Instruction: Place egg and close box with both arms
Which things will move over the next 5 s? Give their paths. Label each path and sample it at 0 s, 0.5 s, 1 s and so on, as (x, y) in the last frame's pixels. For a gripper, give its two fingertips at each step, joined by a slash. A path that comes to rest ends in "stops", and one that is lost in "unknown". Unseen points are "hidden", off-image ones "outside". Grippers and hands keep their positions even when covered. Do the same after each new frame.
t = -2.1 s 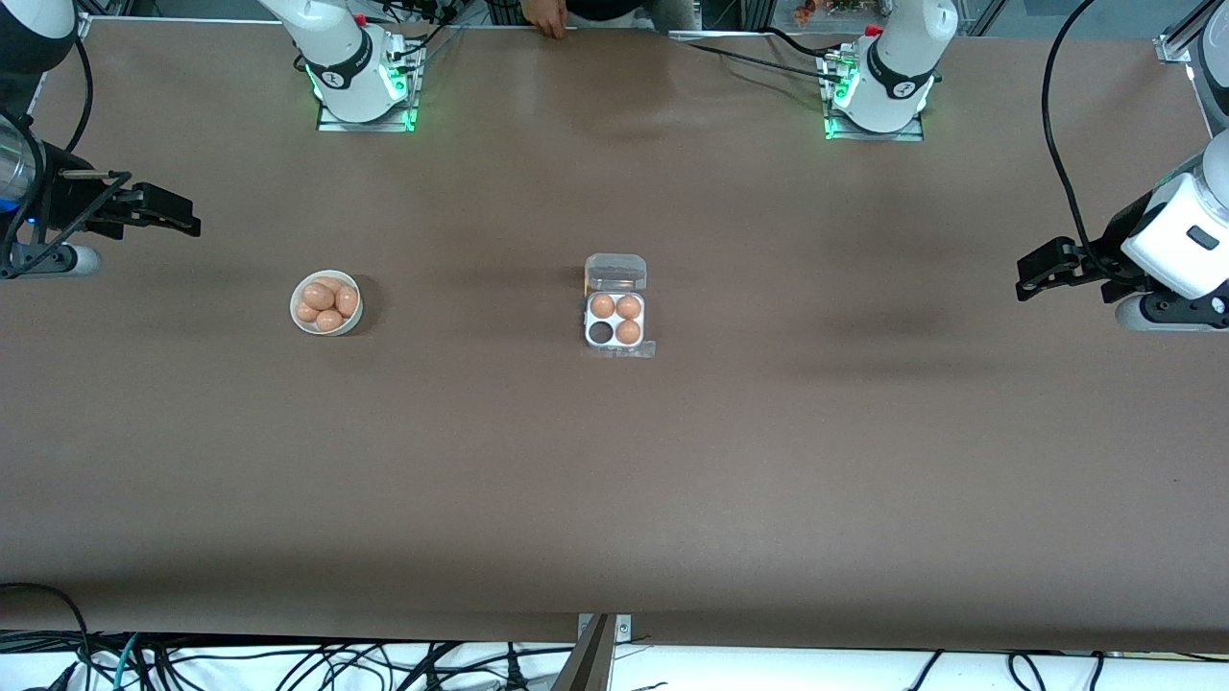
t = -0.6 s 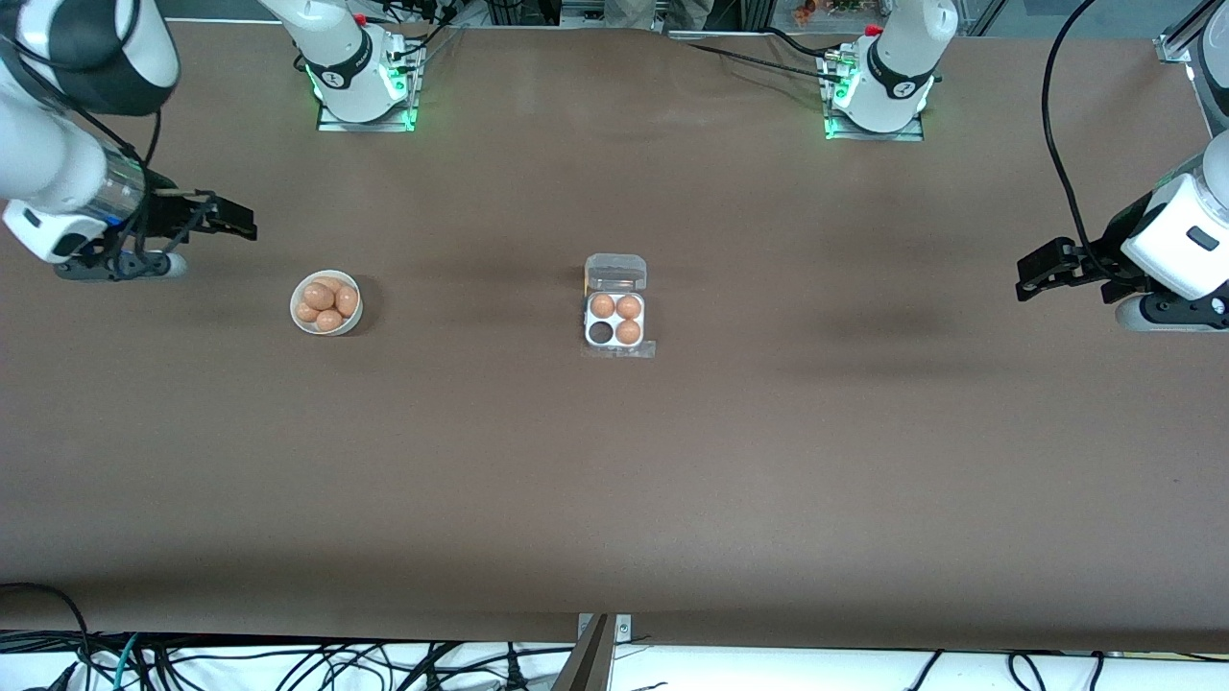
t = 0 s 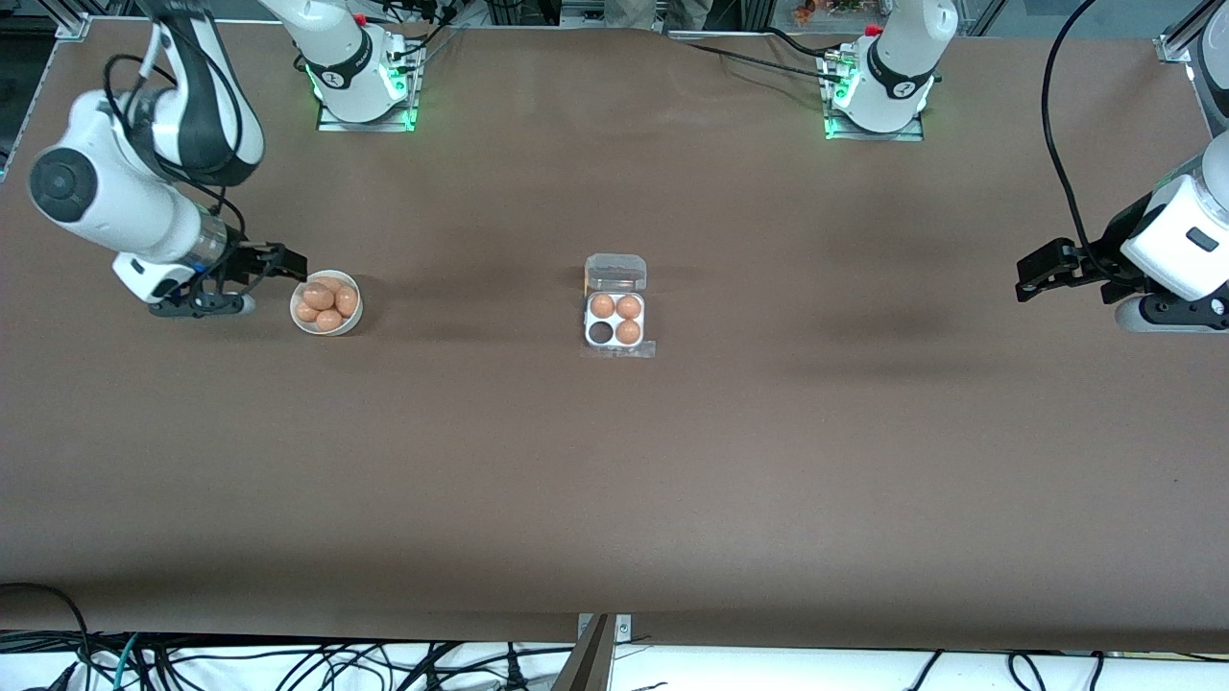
brown egg: (319, 296) (319, 296) (319, 296) (319, 296) (314, 292) (281, 272) (245, 256) (294, 268) (467, 308) (556, 330) (589, 329)
robot's right gripper: (247, 278)/(301, 276) (274, 292)/(324, 290) (289, 296)/(337, 293) (304, 296)/(331, 294) (309, 297)/(334, 295) (268, 267)/(296, 265) (186, 235)/(221, 234) (288, 262)/(323, 263) (463, 304)/(494, 307) (539, 324)/(567, 324) (574, 321)/(600, 321)

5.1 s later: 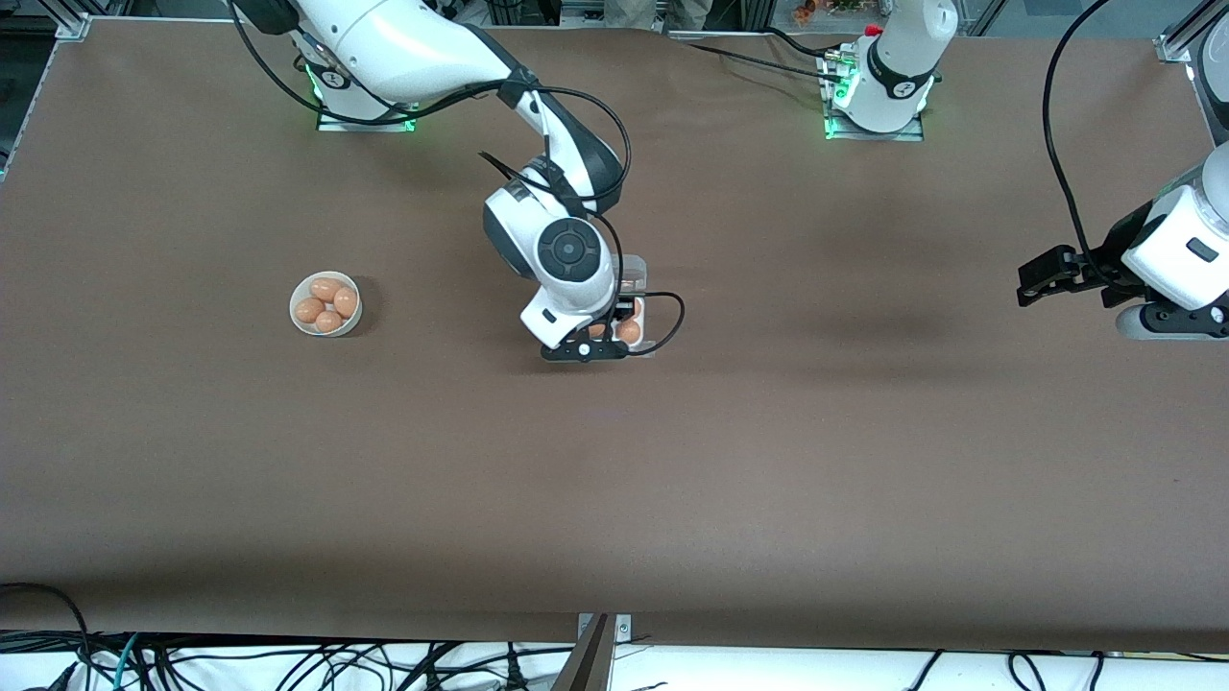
clear plastic egg box lid: (616, 273) (616, 273) (616, 273) (616, 273) (616, 273) (616, 273) (616, 274) (615, 304) (614, 316) stops
robot's left gripper: (1023, 298)/(1102, 298) (1023, 298)/(1102, 299) (1022, 298)/(1101, 299) (929, 284)/(1004, 287) (789, 231)/(842, 234) (671, 196)/(674, 196) (626, 219)/(627, 219) (627, 275)/(628, 275) (682, 332)/(707, 326) (837, 369)/(908, 364) (1002, 374)/(1083, 373)
robot's right gripper: (579, 321)/(604, 320) (586, 326)/(611, 326) (574, 328)/(617, 329) (556, 327)/(608, 329) (415, 303)/(476, 300) (206, 237)/(271, 235) (151, 231)/(216, 230) (143, 227)/(210, 226) (125, 224)/(194, 224) (119, 214)/(188, 214) (109, 211)/(180, 207)

